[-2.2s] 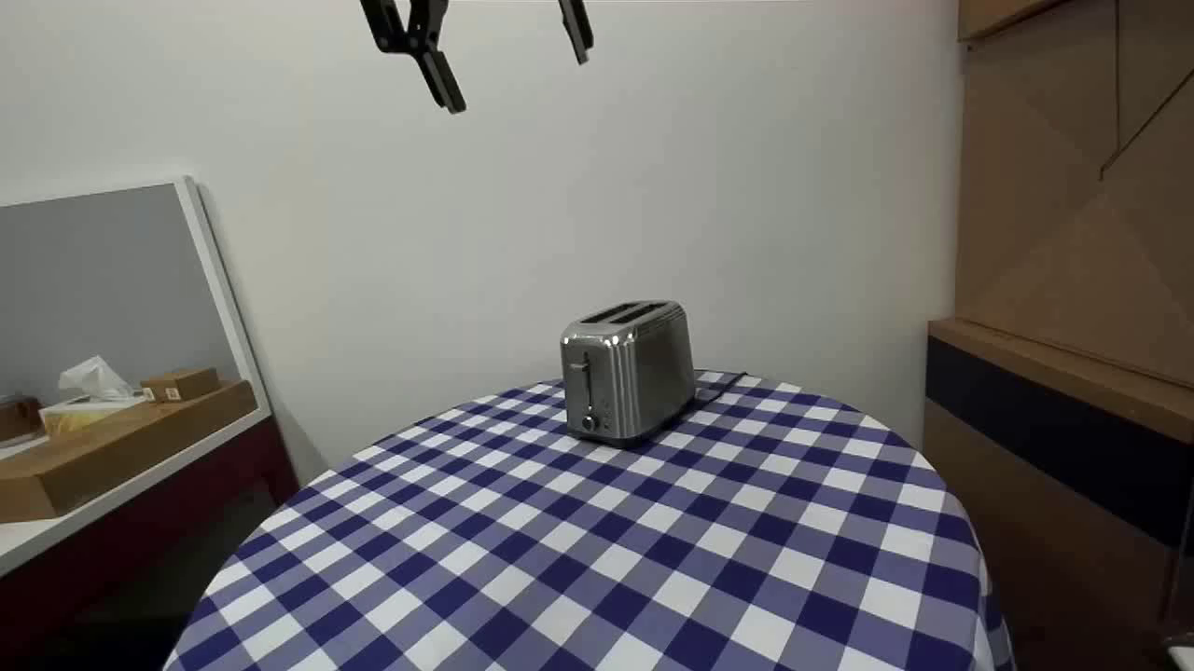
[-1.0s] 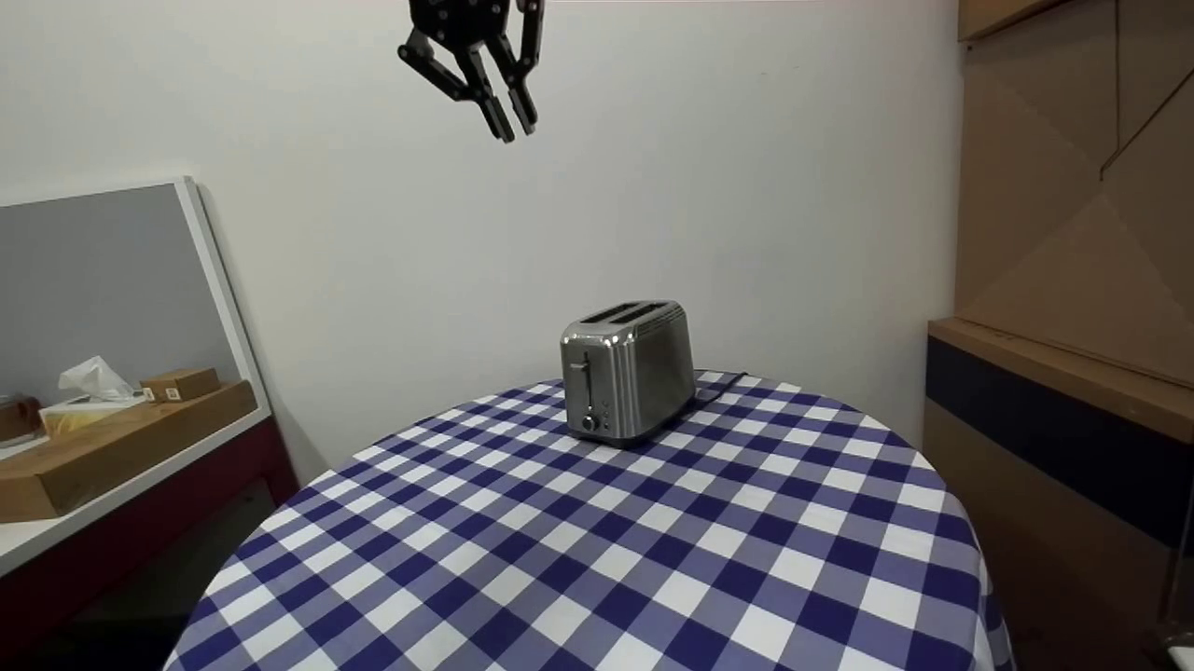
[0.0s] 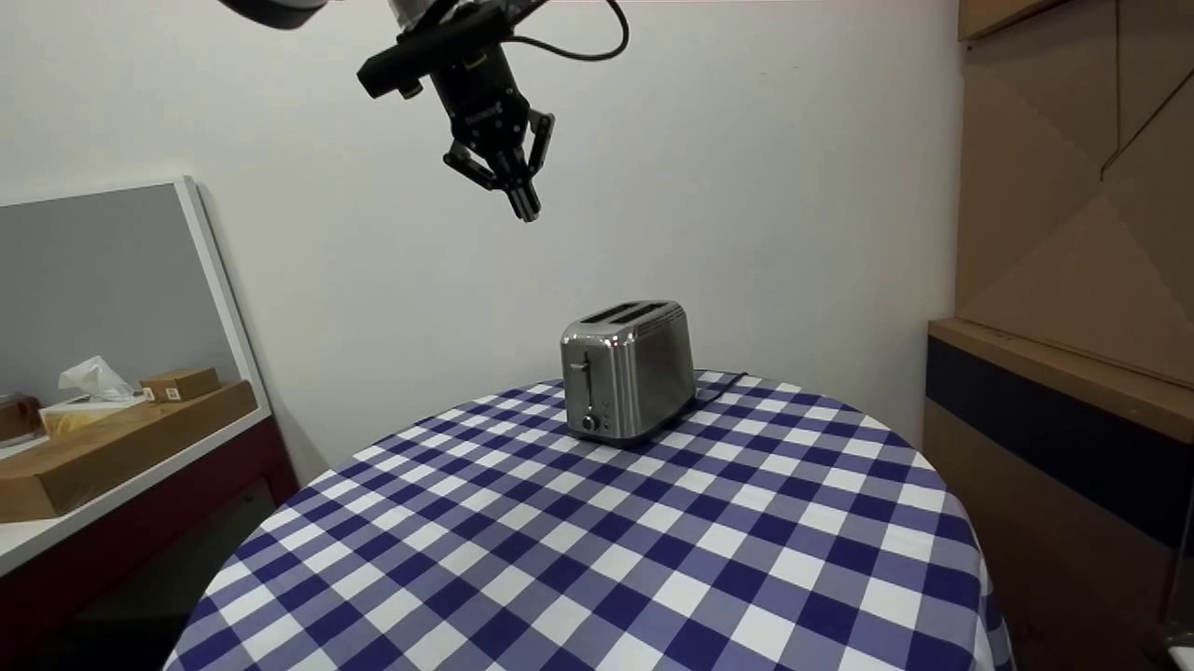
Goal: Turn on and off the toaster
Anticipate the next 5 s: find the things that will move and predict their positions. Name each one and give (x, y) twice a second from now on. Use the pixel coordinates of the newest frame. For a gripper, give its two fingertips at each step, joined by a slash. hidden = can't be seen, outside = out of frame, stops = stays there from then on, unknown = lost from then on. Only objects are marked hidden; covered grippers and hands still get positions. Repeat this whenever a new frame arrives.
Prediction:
gripper: (536, 221)/(535, 221) (547, 235)/(546, 235) (547, 236)/(546, 237) (542, 260)/(541, 260) (553, 298)/(552, 298) (562, 319)/(562, 319) (579, 323)/(579, 323) (585, 328)/(584, 328) (576, 335)/(575, 335) (576, 347)/(575, 348) (575, 355)/(575, 355)

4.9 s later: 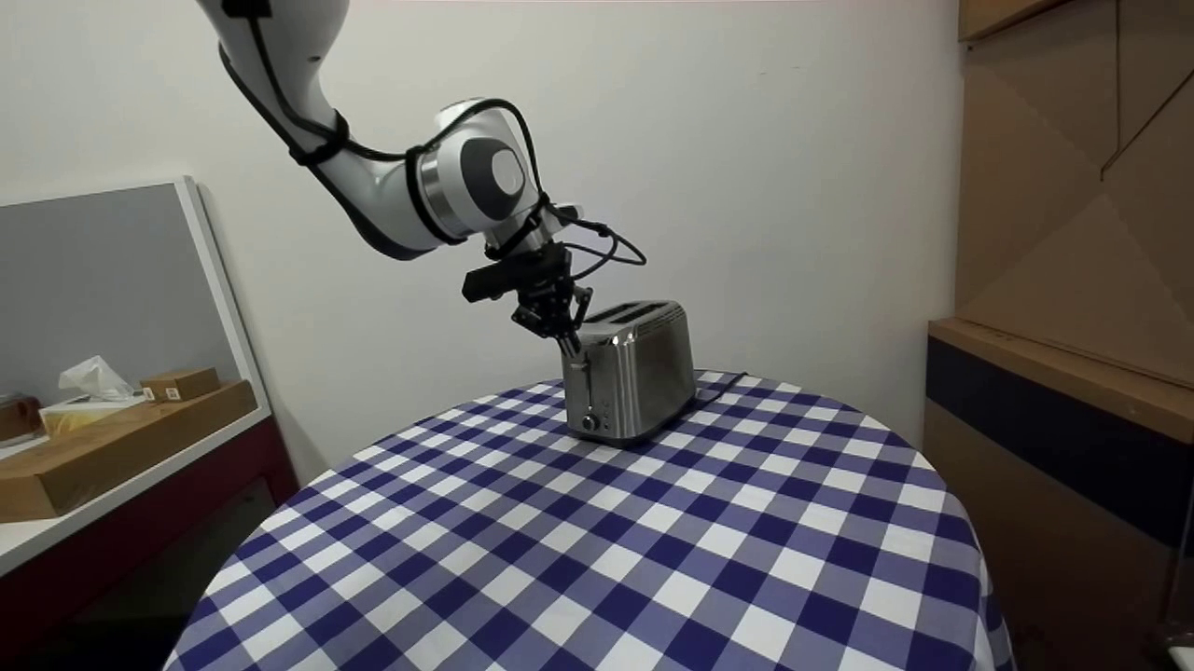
toaster lever: (578, 365) (578, 365) (579, 369) (580, 375) (582, 387) (585, 398) stops
gripper: (575, 356)/(574, 356) (576, 354)/(575, 354) (578, 357)/(578, 357) (582, 368)/(581, 368) (585, 378)/(584, 378) (586, 397)/(585, 397) (587, 400)/(586, 400) (587, 402)/(586, 402) (589, 402)/(588, 402) (584, 382)/(584, 382) (589, 364)/(589, 364)

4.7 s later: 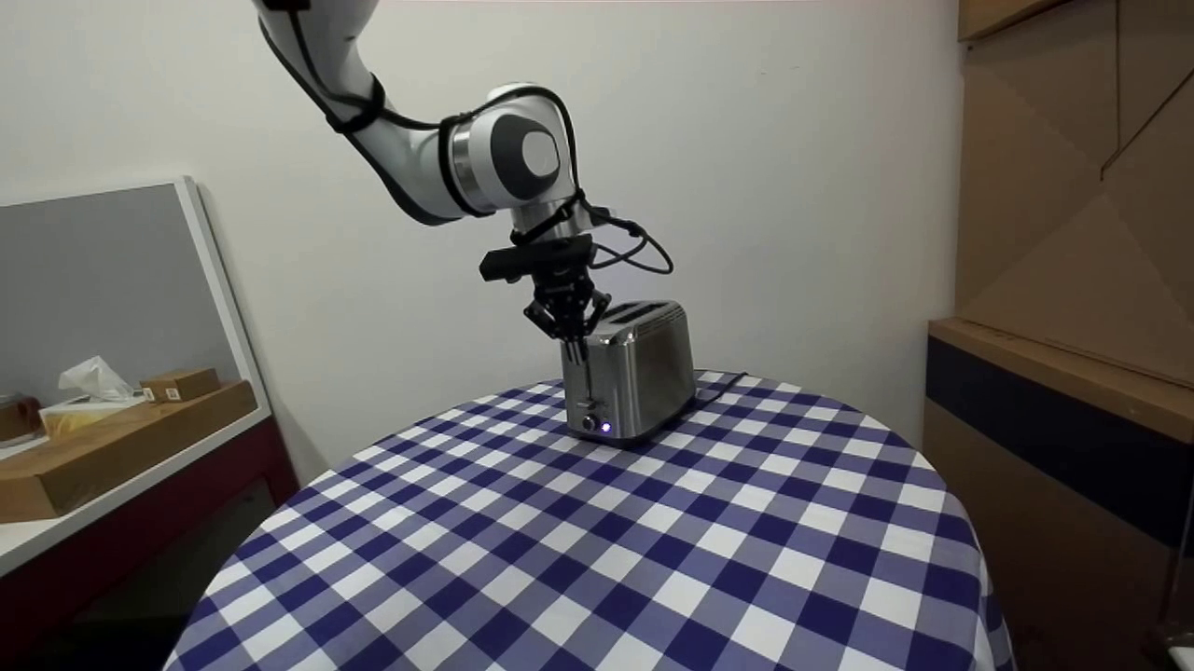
gripper: (582, 366)/(581, 366) (600, 373)/(600, 373) (600, 394)/(600, 395) (595, 419)/(594, 420) (600, 430)/(600, 430) (602, 428)/(601, 428) (604, 435)/(603, 435) (605, 443)/(604, 443) (599, 438)/(598, 438) (599, 431)/(599, 431) (602, 425)/(602, 425)

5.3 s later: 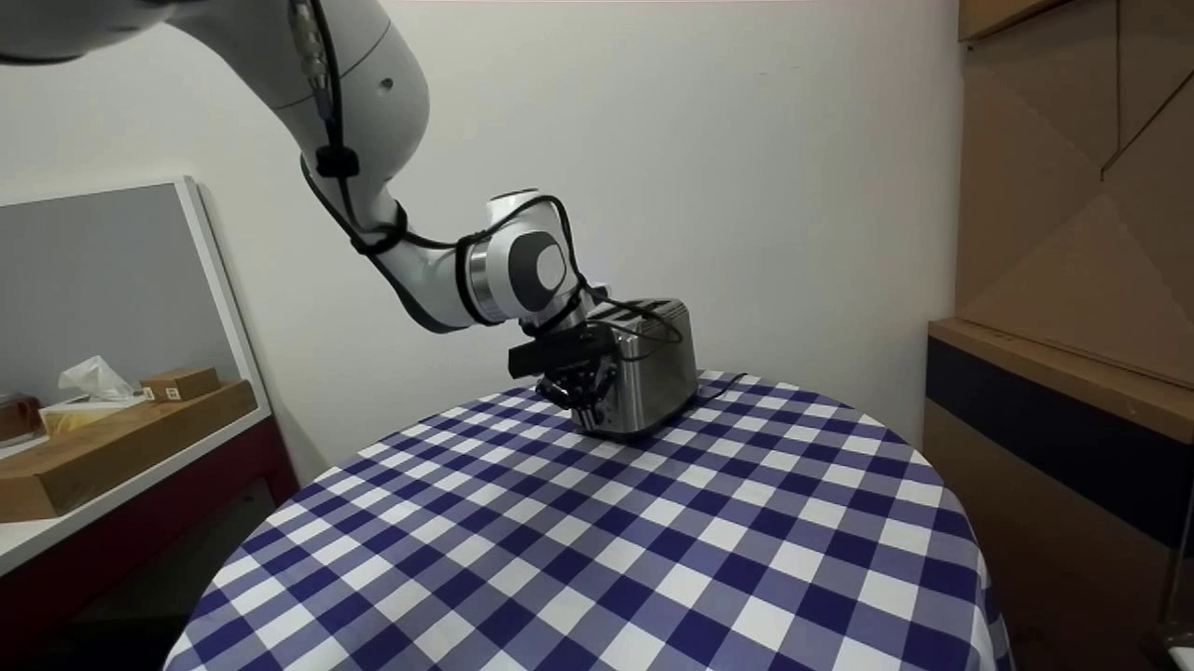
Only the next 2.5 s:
gripper: (592, 426)/(591, 427) (585, 361)/(585, 361) (572, 310)/(572, 311) (563, 258)/(562, 258) (541, 246)/(520, 250) (530, 228)/(470, 241)

